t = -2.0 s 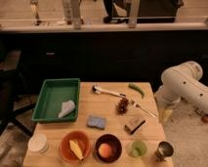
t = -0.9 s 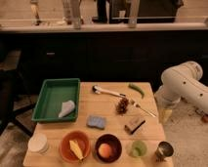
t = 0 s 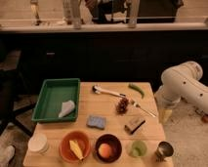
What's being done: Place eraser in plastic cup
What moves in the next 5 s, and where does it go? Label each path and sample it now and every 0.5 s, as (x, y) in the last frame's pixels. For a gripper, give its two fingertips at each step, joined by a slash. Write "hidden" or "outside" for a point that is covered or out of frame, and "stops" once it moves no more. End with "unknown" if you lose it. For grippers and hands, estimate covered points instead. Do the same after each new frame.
robot's right gripper: (161, 121)/(155, 98) (161, 121)/(155, 98) (160, 121)/(148, 98) (155, 120)/(136, 102) (153, 120)/(133, 103) (139, 124)/(122, 107) (139, 127)/(124, 110) (141, 129)/(125, 113) (143, 129)/(127, 114) (142, 127)/(130, 115) (138, 123)/(135, 120)

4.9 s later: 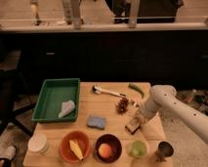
wooden block eraser: (135, 125) (135, 123) (136, 118) (131, 120) (133, 130) (136, 134) (137, 135) (138, 138) (139, 142) (139, 145) (139, 147)
robot's right gripper: (139, 124)/(134, 119) (138, 119)/(137, 118) (138, 115)/(137, 114) (133, 115)/(132, 114) (133, 123)/(132, 123) (138, 130)/(137, 129) (138, 130)/(136, 129) (138, 132)/(137, 132) (139, 136)/(138, 135) (139, 138)/(138, 137) (139, 141)/(138, 140)

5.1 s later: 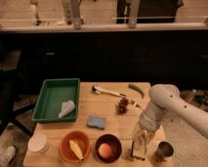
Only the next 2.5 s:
robot's right gripper: (139, 141)/(138, 141) (140, 143)/(138, 143) (143, 145)/(135, 143) (150, 147)/(129, 140) stops

